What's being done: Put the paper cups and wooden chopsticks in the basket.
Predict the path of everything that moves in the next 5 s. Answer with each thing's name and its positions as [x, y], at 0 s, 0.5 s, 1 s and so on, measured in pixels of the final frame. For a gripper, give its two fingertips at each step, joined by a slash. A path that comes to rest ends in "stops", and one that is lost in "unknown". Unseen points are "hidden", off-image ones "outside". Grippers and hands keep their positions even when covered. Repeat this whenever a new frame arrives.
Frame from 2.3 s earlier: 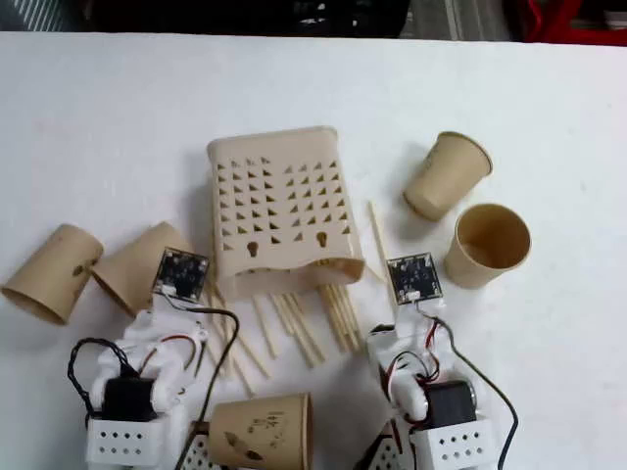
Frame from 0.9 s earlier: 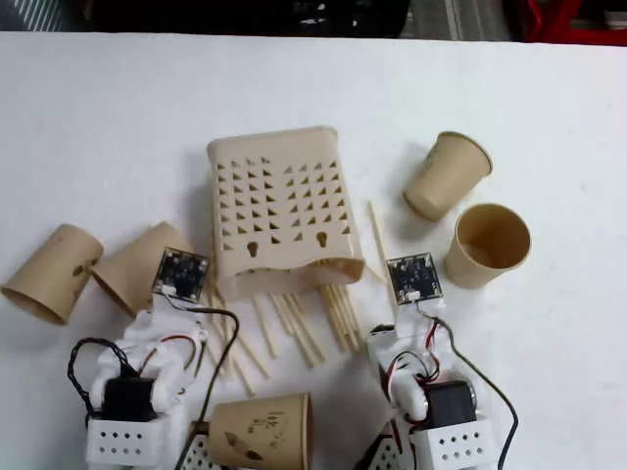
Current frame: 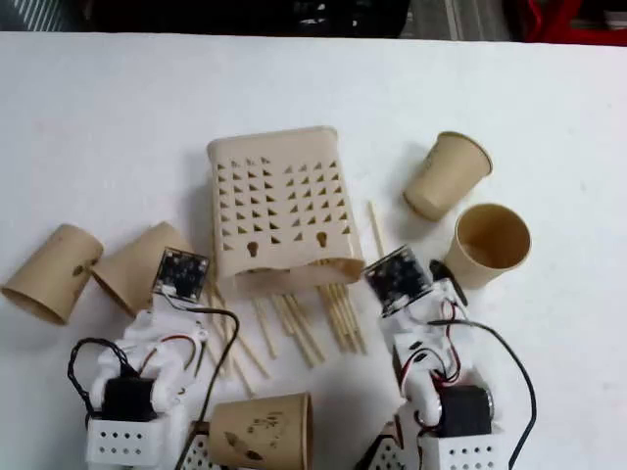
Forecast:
beige plastic basket: [283, 212] [283, 212] [283, 211] [282, 205] [278, 184] [289, 153] [298, 129] [296, 118] stops
right gripper: [391, 302]/[433, 261] [353, 279]/[407, 233] [340, 260]/[390, 217] [334, 237]/[372, 198] [339, 186]/[360, 170] [353, 140]/[369, 132] [360, 105]/[375, 100] [353, 82]/[368, 76] [350, 75]/[365, 69] [354, 77]/[368, 72] [359, 79]/[372, 74]

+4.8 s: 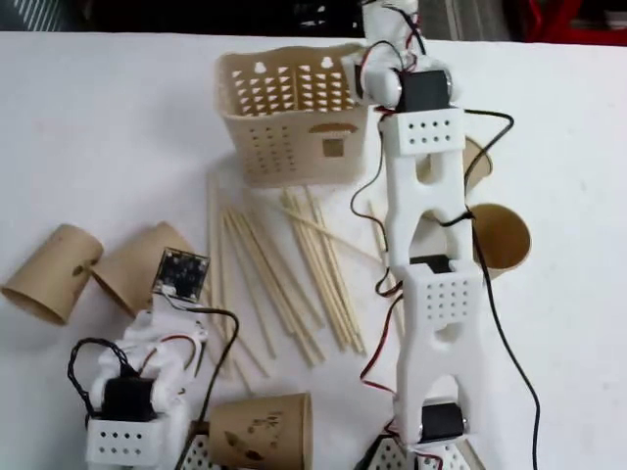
beige plastic basket: [294, 117] [299, 116] [305, 116] [312, 117] [313, 100] [314, 98] [313, 115] [308, 124] [302, 130] stops
right gripper: [357, 78]/[370, 73] [362, 80]/[376, 76] [367, 82]/[381, 78] [375, 88]/[389, 84] [370, 65]/[385, 60] [370, 64]/[385, 59] [373, 92]/[387, 88] [368, 110]/[382, 105] [366, 118]/[379, 113] [365, 115]/[379, 110] [362, 111]/[377, 106]

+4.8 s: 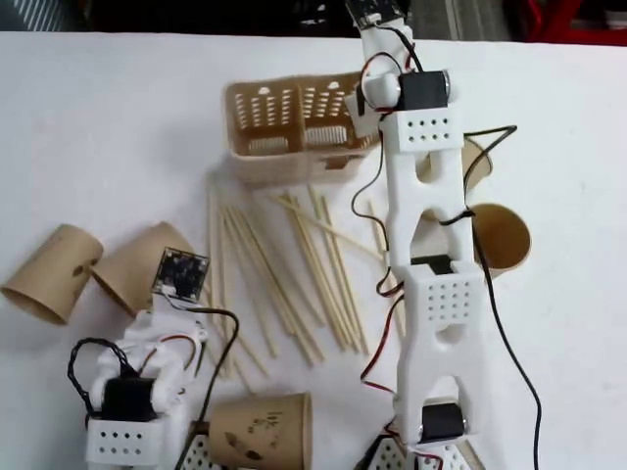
beige plastic basket: [302, 130] [300, 123] [298, 116] stops
brown paper cup: [487, 245] [487, 245] [487, 245] [487, 245] [487, 245] [481, 238] [471, 208] [449, 86] [366, 45] [338, 76] [333, 83]
right gripper: [363, 117]/[377, 112] [361, 103]/[376, 98] [377, 95]/[403, 89] [407, 134]/[442, 131] [439, 202]/[478, 205] [448, 219]/[488, 215] [445, 205]/[488, 189] [423, 119]/[468, 83] [337, 76]/[378, 43] [319, 100]/[365, 65] [345, 159]/[396, 123]

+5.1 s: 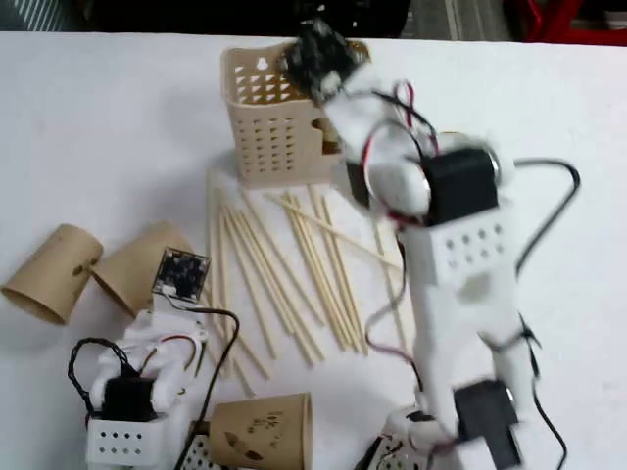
brown paper cup: [142, 269] [142, 269] [142, 269] [142, 269] [142, 269] [149, 265] [162, 249] [191, 230] [238, 148] [300, 83] [311, 72]
left gripper: [176, 318]/[186, 321] [145, 293]/[157, 296] [67, 258]/[104, 263] [34, 272]/[73, 288] [74, 282]/[94, 311] [112, 275]/[121, 296] [141, 253]/[149, 267] [172, 225]/[180, 237] [206, 157]/[216, 166] [258, 101]/[268, 110] [274, 83]/[285, 91]
right gripper: [350, 171]/[402, 135] [381, 259]/[431, 224] [389, 274]/[429, 250] [387, 276]/[426, 253] [386, 278]/[425, 254] [386, 278]/[425, 255] [386, 278]/[425, 255] [400, 273]/[439, 255] [417, 261]/[460, 250] stops

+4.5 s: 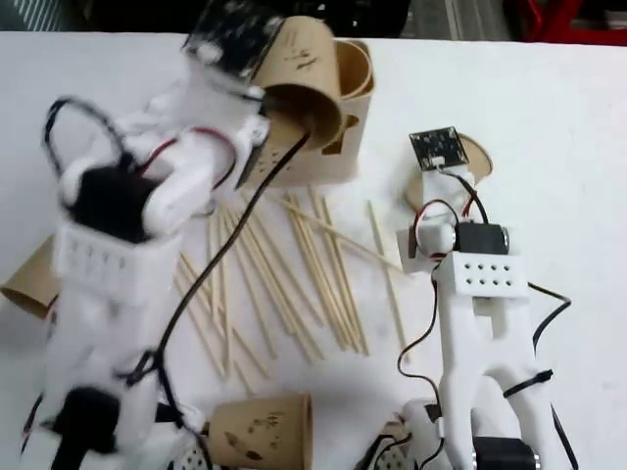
brown paper cup: [300, 83] [311, 72] [321, 62] [332, 51] [332, 64] [332, 74] stops
brown paper cup: [54, 274] [54, 274] [54, 274] [54, 274] [54, 274] [54, 274] [54, 274] [54, 273] [55, 266] [57, 245] [34, 228]
left gripper: [258, 101]/[268, 110] [274, 83]/[285, 91] [290, 66]/[302, 72] [306, 48]/[318, 54] [184, 80]/[231, 85] [72, 132]/[149, 133] [15, 247]/[97, 235] [19, 292]/[99, 282] [41, 281]/[121, 269] [54, 252]/[96, 247] [47, 235]/[76, 228]

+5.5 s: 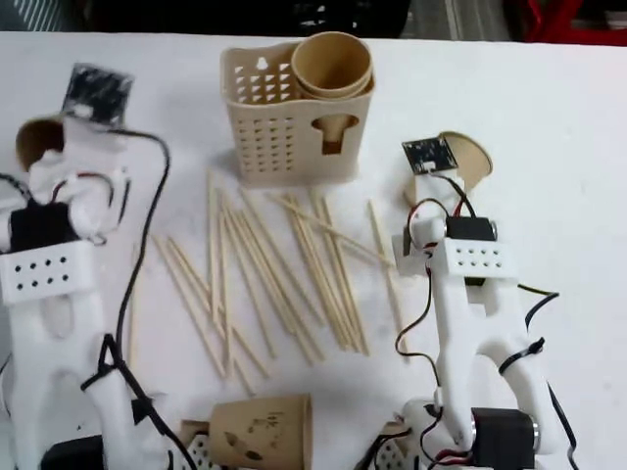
brown paper cup: [69, 140] [194, 37] [273, 37] [308, 47] [324, 49] hidden hidden hidden hidden hidden [332, 67]
left gripper: [82, 154]/[108, 154] [199, 59]/[220, 74] [274, 58]/[297, 78] [305, 59]/[326, 82] [310, 48]/[335, 74] [317, 43]/[344, 69] [330, 43]/[356, 67] [343, 44]/[369, 65] [314, 68]/[343, 88] [259, 108]/[290, 128] [203, 148]/[237, 167]
right gripper: [411, 266]/[454, 256] [411, 266]/[454, 256] [411, 266]/[454, 256] [411, 266]/[454, 256] [411, 266]/[454, 256] [411, 266]/[454, 256] [411, 266]/[454, 256] [411, 266]/[454, 256] [418, 244]/[461, 235] [429, 206]/[473, 200] [440, 168]/[485, 165]

